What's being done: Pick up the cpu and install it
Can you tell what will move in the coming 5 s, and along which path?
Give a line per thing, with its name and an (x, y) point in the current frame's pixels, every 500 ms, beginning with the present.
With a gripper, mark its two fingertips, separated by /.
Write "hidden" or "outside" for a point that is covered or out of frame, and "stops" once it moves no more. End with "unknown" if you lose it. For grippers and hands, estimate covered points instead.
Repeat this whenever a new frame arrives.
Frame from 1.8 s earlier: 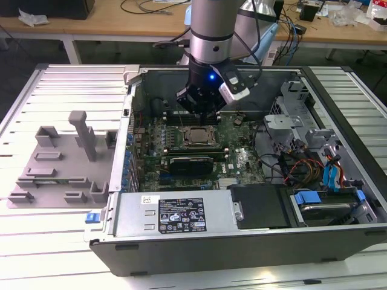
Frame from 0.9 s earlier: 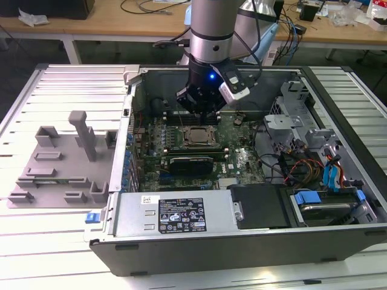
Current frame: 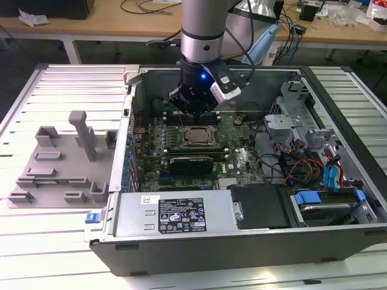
gripper: (196, 124)/(195, 124) (196, 124)/(195, 124) (196, 122)/(195, 122) (196, 120)/(196, 120) (196, 118)/(196, 118) (195, 118)/(195, 118) (190, 118)/(190, 118) (183, 117)/(183, 117) (178, 117)/(178, 117) stops

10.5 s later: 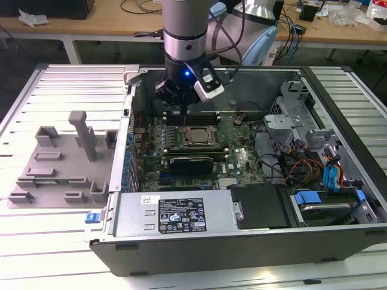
thin metal CPU socket lever: (186, 112) (188, 113) (190, 115) (192, 117) stops
gripper: (184, 115)/(184, 115) (187, 116)/(187, 116) (188, 116)/(188, 116) (192, 116)/(191, 116) (193, 117)/(193, 117) stops

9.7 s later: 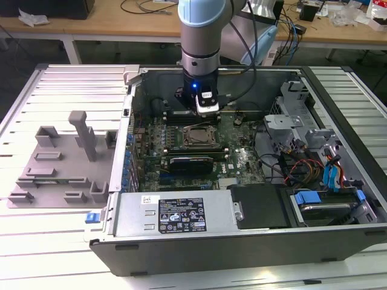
thin metal CPU socket lever: (198, 124) (198, 125) (199, 126) (199, 126) (198, 125) (198, 123) (196, 121) (193, 117) stops
gripper: (200, 122)/(200, 122) (200, 123)/(200, 123) (200, 124)/(200, 124) (200, 125)/(200, 125) (200, 124)/(200, 124) (200, 123)/(200, 123) (201, 117)/(201, 117) (202, 108)/(202, 108) (202, 105)/(202, 105) (195, 106)/(194, 106) (194, 106)/(194, 106)

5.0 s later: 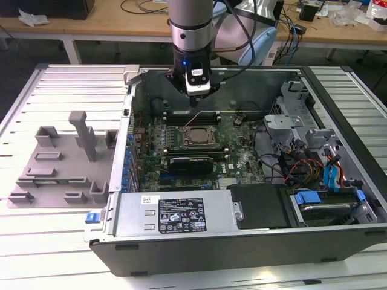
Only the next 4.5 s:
thin metal CPU socket lever: (193, 117) (193, 117) (193, 117) (193, 117) (194, 117) (194, 118) (195, 119) (196, 121) (197, 122) (198, 124)
gripper: (194, 106)/(194, 106) (194, 108)/(194, 108) (194, 110)/(194, 110) (194, 114)/(194, 114) (194, 115)/(194, 115) (194, 116)/(194, 116) (194, 118)/(193, 118) (194, 120)/(194, 120) (199, 121)/(198, 121) (200, 123)/(200, 123)

